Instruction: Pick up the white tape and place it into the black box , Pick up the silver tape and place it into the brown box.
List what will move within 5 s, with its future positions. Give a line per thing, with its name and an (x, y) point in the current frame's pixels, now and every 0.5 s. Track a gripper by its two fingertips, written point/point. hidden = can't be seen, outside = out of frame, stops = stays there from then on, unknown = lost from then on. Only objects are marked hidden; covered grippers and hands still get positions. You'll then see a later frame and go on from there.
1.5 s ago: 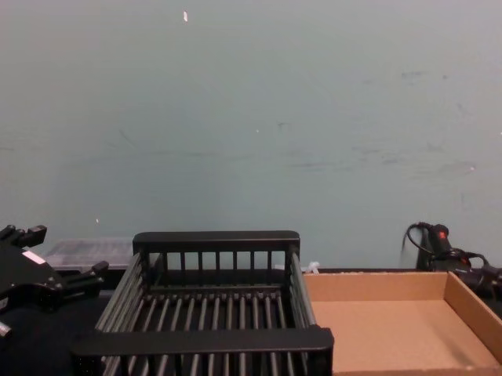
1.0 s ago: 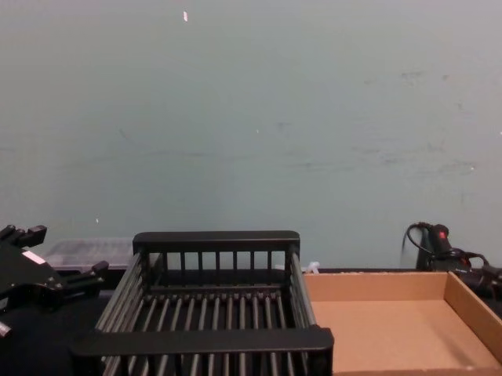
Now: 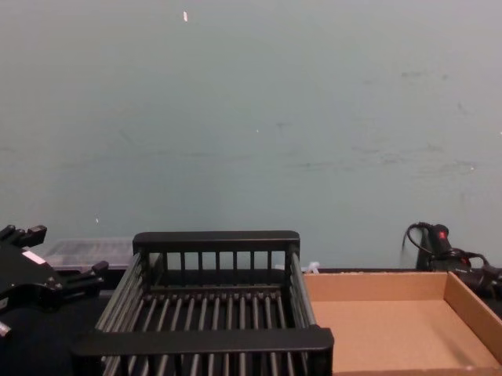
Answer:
robot's right gripper: (488, 264)/outside outside outside outside outside outside outside outside outside outside outside

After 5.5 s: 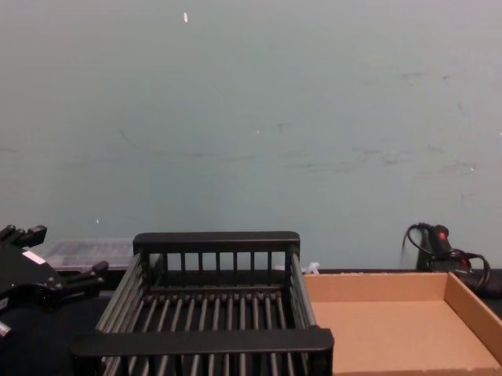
silver tape roll: hidden hidden hidden (500, 360) (489, 325) (468, 302) (435, 284) (413, 280) (413, 282) (416, 305) (418, 324)
robot's right gripper: outside outside outside outside outside (485, 273)/(492, 272) (451, 257)/(458, 255) (428, 254)/(436, 252) (427, 254)/(435, 252) (413, 256)/(444, 249) (404, 259)/(455, 247)

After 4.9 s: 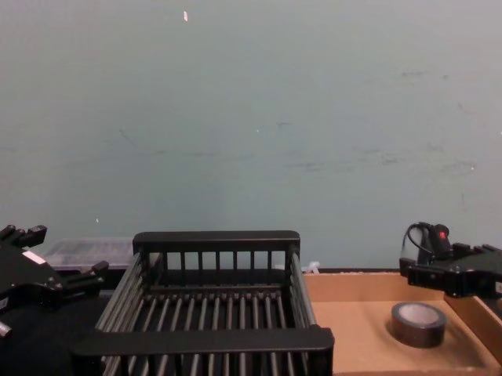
robot's right gripper: (405, 258)/(454, 247) (413, 261)/(464, 249) (421, 263)/(475, 249) (433, 275)/(487, 257) (434, 313)/(484, 285) (400, 359)/(447, 316) outside/(405, 354) outside outside outside outside

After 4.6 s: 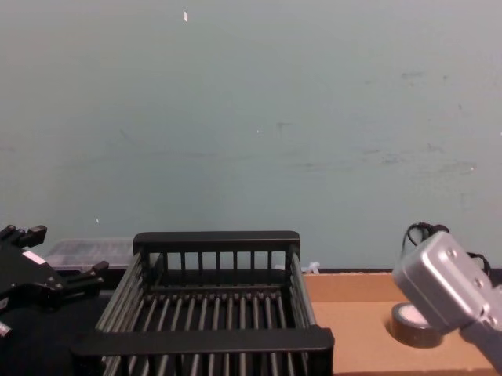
white tape roll: hidden hidden hidden hidden hidden hidden hidden hidden hidden (294, 334) (318, 295)
robot's right gripper: outside outside outside outside outside outside outside outside (296, 353)/(302, 348) (328, 279)/(334, 276) (350, 260)/(357, 258)

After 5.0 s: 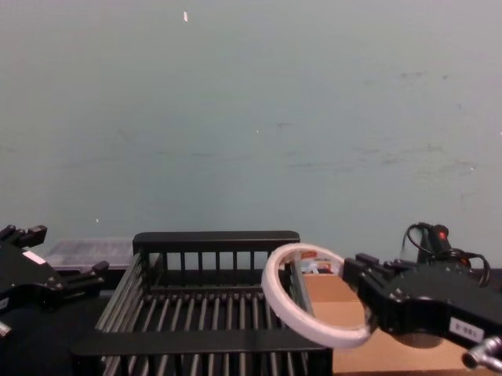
white tape roll: (318, 295) (292, 280) (265, 264) (252, 257) (250, 273) (253, 339) stops
robot's right gripper: (350, 260)/(357, 258) (323, 239)/(329, 238) (298, 235)/(304, 234) (284, 229)/(290, 227) (280, 229)/(286, 227) (270, 230)/(292, 225) (257, 234)/(304, 222) (259, 237)/(315, 221) (282, 233)/(342, 215) (333, 225)/(397, 214) (365, 241)/(429, 234)

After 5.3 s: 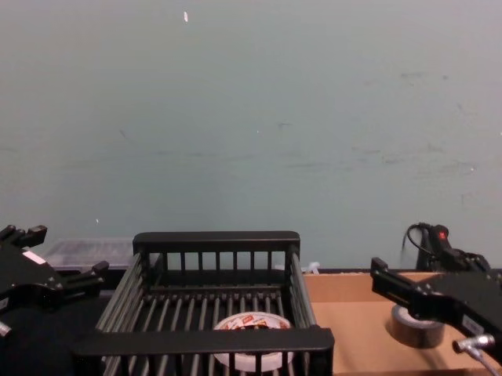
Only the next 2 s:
robot's right gripper: (379, 259)/(444, 253) (387, 272)/(452, 266) stops

